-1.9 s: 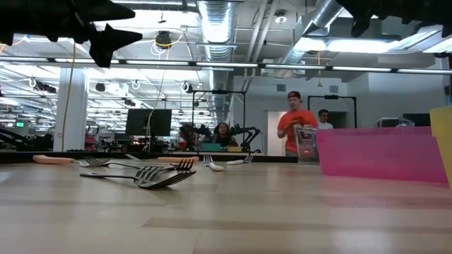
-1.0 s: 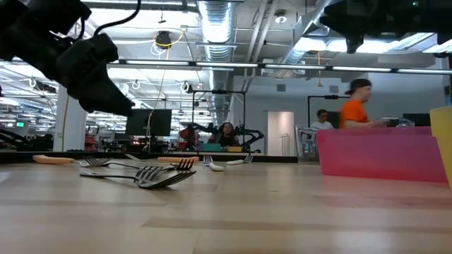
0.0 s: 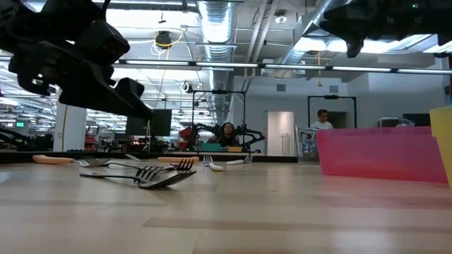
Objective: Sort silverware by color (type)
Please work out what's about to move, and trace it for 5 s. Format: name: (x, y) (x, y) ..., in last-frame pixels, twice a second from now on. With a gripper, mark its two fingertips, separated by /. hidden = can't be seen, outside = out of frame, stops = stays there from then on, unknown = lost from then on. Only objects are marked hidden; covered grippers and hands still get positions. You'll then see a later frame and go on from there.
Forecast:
all-metal silver fork: (141, 179) (141, 179) (141, 179) (143, 179) (131, 175) (137, 131) (161, 70) (173, 48) (175, 46) stops
robot's left gripper: (151, 116)/(133, 113) (136, 137)/(105, 138) (125, 180)/(91, 187) (108, 201)/(101, 203) (102, 193)/(102, 193) (116, 136)/(116, 136) (157, 68)/(157, 68) (173, 73)/(173, 73) (174, 24)/(174, 24) (170, 40)/(170, 40) (167, 51)/(167, 51)
robot's right gripper: (323, 15)/(319, 24) (324, 20)/(319, 30) (323, 20)/(319, 30) (323, 20)/(319, 30) (323, 21)/(319, 30) (323, 20)/(319, 30) (318, 21)/(313, 32) (298, 27)/(292, 38) (286, 5)/(277, 23) (248, 20)/(240, 29) (229, 35)/(216, 36)

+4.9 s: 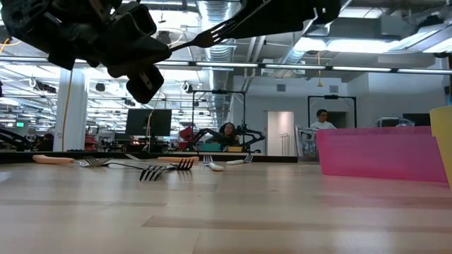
all-metal silver fork: (177, 47) (177, 49) (177, 50) (179, 50) (201, 57) (281, 44) (388, 53) hidden hidden hidden hidden
robot's left gripper: (167, 51)/(167, 51) (165, 53)/(165, 53) (166, 53)/(166, 53) (168, 53)/(168, 53) (177, 61)/(167, 44) (179, 63)/(166, 41) (182, 60)/(171, 39) (184, 60)/(173, 39) (189, 65)/(182, 46) (191, 68)/(187, 51) (192, 69)/(189, 52)
robot's right gripper: (234, 35)/(221, 36) (222, 41)/(211, 39) (219, 43)/(214, 42) (220, 45)/(219, 45) (238, 44)/(238, 44) (331, 17)/(330, 17) outside outside outside outside outside

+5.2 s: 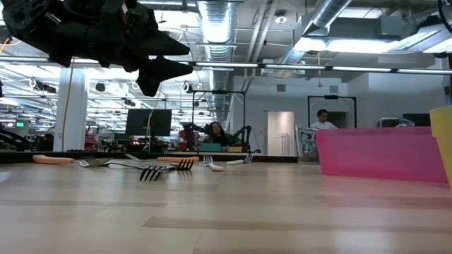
robot's left gripper: (192, 69)/(189, 52) (192, 69)/(189, 52) (192, 69)/(189, 52) (192, 69)/(189, 52) (191, 69)/(188, 52) (191, 67)/(187, 50) (191, 67)/(187, 49) (188, 70)/(184, 51) (164, 77)/(154, 64) (160, 86)/(154, 72) (158, 89)/(152, 76)
robot's right gripper: outside outside outside outside outside outside outside/(327, 18) (266, 51)/(270, 59) (237, 93)/(245, 99) (203, 131)/(216, 131) (207, 153)/(222, 151)

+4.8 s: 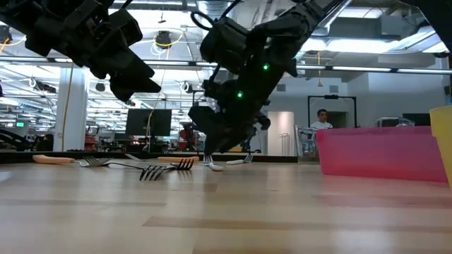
white-handled fork: (213, 165) (213, 165) (214, 165) (213, 166) (210, 164) (218, 121) (232, 71) (281, 68) (331, 65) (355, 73) (342, 98)
robot's left gripper: (158, 89)/(152, 75) (159, 89)/(153, 76) (159, 89)/(154, 76) (160, 90)/(156, 77) (160, 68)/(156, 53) (148, 62)/(144, 47) (147, 60)/(143, 45) (145, 61)/(141, 47) (146, 62)/(142, 48) stops
robot's right gripper: (206, 151)/(221, 149) (205, 157)/(220, 156) (209, 170)/(221, 168) (214, 173)/(218, 173) (212, 165)/(216, 165) (209, 132)/(213, 132) (229, 77)/(232, 78) (300, 48)/(302, 49) (352, 48)/(354, 50) (356, 69)/(360, 69) (335, 97)/(338, 97)

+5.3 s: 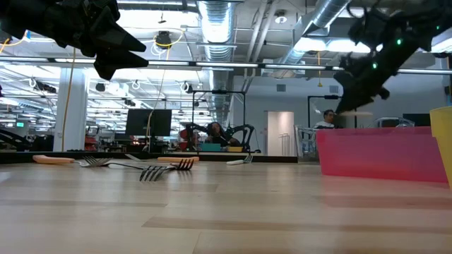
robot's left gripper: (147, 63)/(145, 51) (147, 63)/(145, 50) (147, 64)/(145, 51) (147, 64)/(145, 51) (147, 64)/(145, 51) (147, 64)/(145, 51) (139, 79)/(137, 69) (131, 94)/(122, 86) (103, 136)/(105, 133) (80, 145)/(86, 145) (76, 144)/(80, 147)
robot's right gripper: (335, 110)/(338, 111) (345, 130)/(347, 130) (346, 145)/(349, 146) (346, 151)/(350, 151) (346, 151)/(351, 151) (341, 144)/(348, 145) (327, 110)/(333, 113) (316, 84)/(320, 88) (312, 78)/(315, 83) stops

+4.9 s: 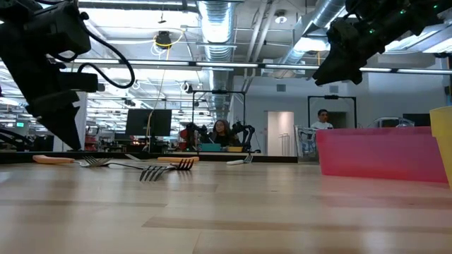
orange-handled fork: (69, 161) (69, 161) (74, 161) (97, 164) (102, 165) (102, 165) (102, 165) (99, 165) (111, 156) (128, 133) (155, 89)
robot's left gripper: (74, 146)/(77, 149) (76, 147)/(77, 150) (68, 160)/(68, 168) (116, 141)/(113, 138) (118, 135)/(108, 137) (113, 146)/(101, 150) (104, 161)/(91, 166) (92, 171)/(82, 174) (96, 169)/(94, 170) (127, 146)/(126, 146) (157, 91)/(158, 91)
robot's right gripper: (312, 78)/(315, 83) (312, 78)/(315, 83) (312, 78)/(315, 83) (312, 78)/(315, 83) (312, 78)/(315, 83) (312, 78)/(315, 83) (312, 78)/(315, 83) (312, 78)/(315, 83) (312, 78)/(315, 83) (310, 75)/(313, 82) (297, 57)/(299, 65)

